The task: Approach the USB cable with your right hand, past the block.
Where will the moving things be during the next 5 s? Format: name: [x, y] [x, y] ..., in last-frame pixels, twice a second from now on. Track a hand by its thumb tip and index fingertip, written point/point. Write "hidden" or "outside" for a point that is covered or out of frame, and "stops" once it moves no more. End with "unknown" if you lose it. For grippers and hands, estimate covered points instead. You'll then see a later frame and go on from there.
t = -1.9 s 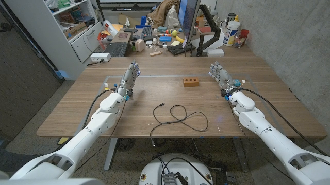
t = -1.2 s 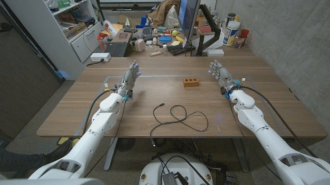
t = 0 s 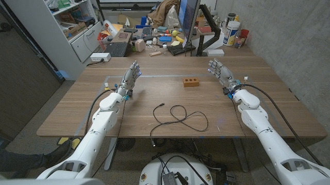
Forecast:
right robot hand: [218, 63]/[214, 59] [217, 62]/[214, 58] [217, 61]/[214, 56] [216, 60]/[213, 55] [213, 60]/[209, 55] [210, 59]/[205, 53] [208, 58]/[202, 52] [207, 58]/[200, 52] [205, 58]/[198, 52] [202, 61]/[196, 54] [199, 65]/[194, 57]

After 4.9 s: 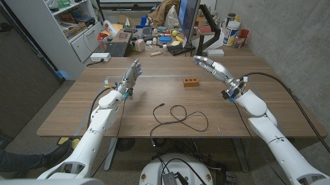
left robot hand: [134, 63]/[138, 60] [135, 63]/[138, 59] [135, 63]/[139, 59] [136, 63]/[139, 59] [136, 62]/[139, 59] [136, 63]/[140, 59] [138, 62]/[141, 59] [139, 62]/[142, 58] stops
right robot hand: [200, 64]/[194, 57] [197, 68]/[192, 59] [195, 72]/[190, 62] [193, 77]/[189, 65] [194, 82]/[190, 70] [196, 87]/[191, 76] [197, 92]/[192, 81] [196, 96]/[191, 86] [195, 100]/[189, 90] [194, 102]/[188, 93] [193, 105]/[186, 96]

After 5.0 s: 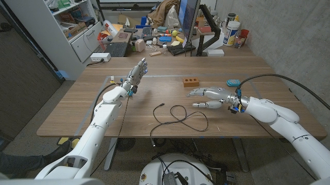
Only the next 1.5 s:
right robot hand: [193, 105]/[186, 96] [192, 108]/[185, 100] [191, 109]/[184, 101] [190, 110]/[183, 103]

